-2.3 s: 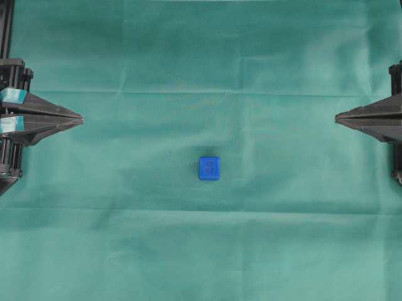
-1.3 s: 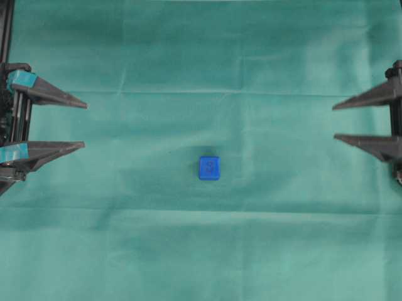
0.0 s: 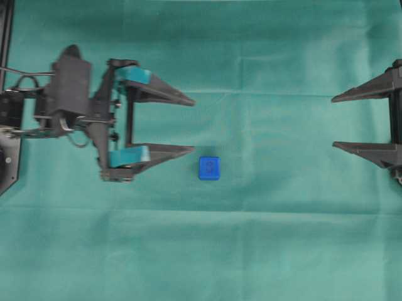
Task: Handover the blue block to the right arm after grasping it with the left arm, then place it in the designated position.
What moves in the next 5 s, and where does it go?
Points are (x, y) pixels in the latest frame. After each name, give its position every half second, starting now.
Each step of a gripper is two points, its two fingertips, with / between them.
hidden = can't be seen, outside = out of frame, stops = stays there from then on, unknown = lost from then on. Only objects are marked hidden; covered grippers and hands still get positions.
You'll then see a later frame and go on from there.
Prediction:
robot's left gripper: (197, 89)/(194, 149) (207, 99)/(205, 155) (207, 110)/(206, 163) (208, 111)/(207, 163) (208, 110)/(207, 163) (208, 110)/(207, 163) (208, 111)/(207, 163) (213, 120)/(212, 169) (213, 133)/(212, 177) (212, 140)/(212, 180) (212, 150)/(212, 172)
robot's right gripper: (345, 146)/(340, 90) (345, 145)/(340, 90) (343, 146)/(338, 91) (341, 146)/(337, 91) (341, 146)/(337, 91) (341, 147)/(336, 92) (341, 147)/(336, 92) (339, 147)/(335, 93) (337, 148)/(333, 94) (336, 148)/(332, 94) (334, 149)/(331, 95)

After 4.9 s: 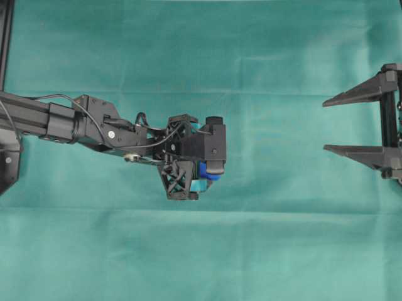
blue block: (209, 168) (208, 166) (207, 158) (205, 145) (201, 136) (200, 135) (200, 135) (200, 135) (201, 133) (198, 127) (196, 121)
robot's left gripper: (212, 144)/(212, 178) (211, 152)/(211, 170) (211, 144)/(211, 164) (210, 129)/(209, 152) (206, 117)/(205, 143) (205, 117)/(205, 143) (205, 117)/(205, 143) (205, 117)/(205, 143) (207, 116)/(207, 142) (205, 104)/(204, 132) (204, 102)/(203, 131)

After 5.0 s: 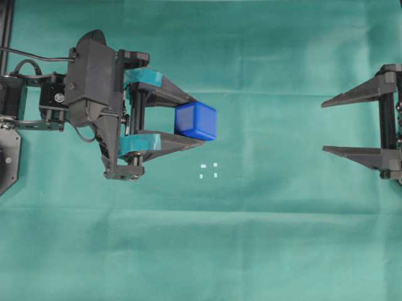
robot's right gripper: (333, 150)/(329, 96) (333, 150)/(330, 95) (335, 147)/(339, 89) (333, 143)/(343, 102) (332, 142)/(343, 103) (333, 142)/(344, 103) (332, 142)/(343, 103) (321, 143)/(328, 104) (271, 140)/(269, 104) (213, 138)/(199, 108) (193, 138)/(176, 108)

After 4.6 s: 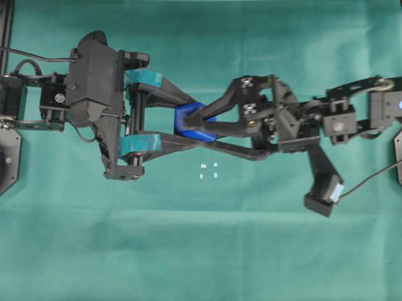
blue block: (196, 122) (195, 122) (195, 119) (195, 117) (196, 115) (220, 114) (245, 114) (256, 117) (263, 116) stops
robot's left gripper: (203, 103)/(202, 132) (203, 103)/(202, 131) (201, 103)/(200, 131) (201, 103)/(200, 131) (202, 89)/(200, 149) (186, 85)/(183, 146) (179, 84)/(177, 145) stops
robot's right gripper: (204, 138)/(189, 108) (193, 137)/(176, 108) (192, 127)/(181, 109) (192, 126)/(181, 108) (192, 125)/(181, 106) (215, 126)/(205, 107) (248, 126)/(240, 108) (249, 133)/(243, 101) (256, 131)/(254, 92) stops

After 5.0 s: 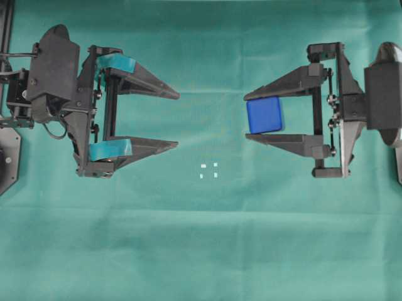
blue block: (264, 115) (264, 115) (264, 114) (266, 114) (269, 116) (270, 119) (270, 120) (270, 120) (270, 120) (248, 139) (220, 155)
robot's right gripper: (255, 128)/(255, 91) (255, 128)/(255, 91) (256, 129)/(256, 92) (256, 126)/(257, 89) (259, 130)/(262, 98) (259, 132)/(263, 100) (259, 133)/(262, 100) (259, 132)/(262, 100) (259, 133)/(262, 101) (237, 151)/(240, 122) (211, 167)/(213, 142)

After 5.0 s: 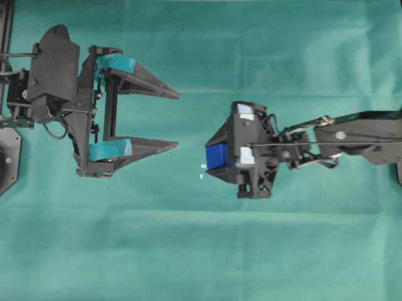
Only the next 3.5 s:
blue block: (219, 156) (203, 164) (199, 166) (199, 166) (207, 169) (214, 171) stops
robot's right gripper: (211, 167)/(212, 142) (194, 175)/(196, 152) (191, 175)/(193, 153) (191, 175)/(193, 153) (190, 180)/(194, 147) (192, 167)/(197, 130) (214, 142)/(220, 97) (248, 130)/(251, 79)

